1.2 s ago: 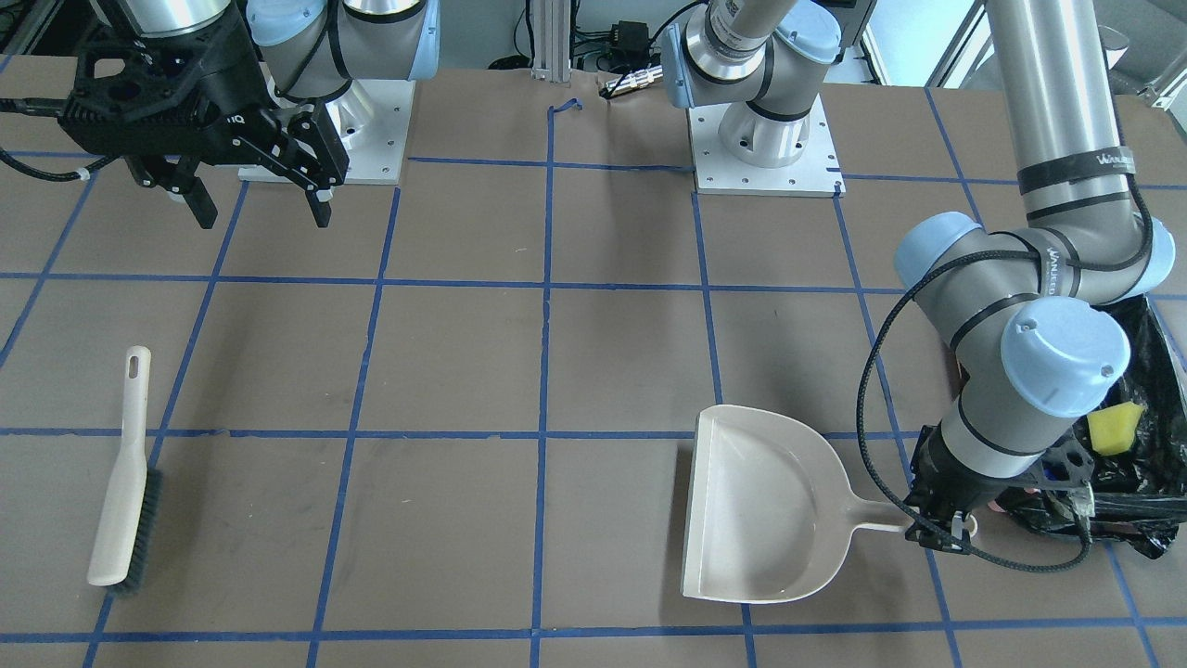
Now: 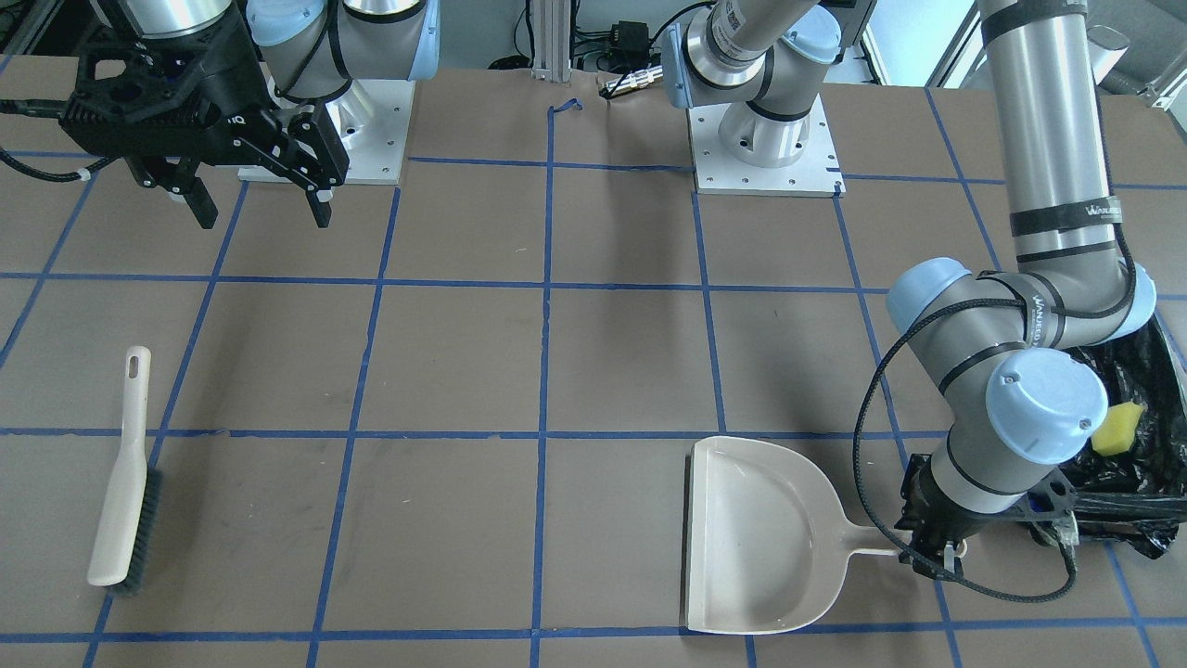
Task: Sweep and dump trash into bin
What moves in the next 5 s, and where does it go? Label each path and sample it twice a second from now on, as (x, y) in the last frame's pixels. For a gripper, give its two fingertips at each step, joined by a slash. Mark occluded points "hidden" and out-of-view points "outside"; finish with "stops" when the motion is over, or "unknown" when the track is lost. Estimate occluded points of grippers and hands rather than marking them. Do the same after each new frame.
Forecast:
robot's left gripper: (903, 533)/(908, 559) (901, 533)/(905, 559) (901, 533)/(906, 559) (898, 531)/(904, 557) (900, 525)/(907, 560) (916, 514)/(928, 568) (953, 478)/(953, 541) (959, 402)/(925, 463) (903, 367)/(829, 398) (862, 314)/(777, 330) (830, 269)/(743, 268)

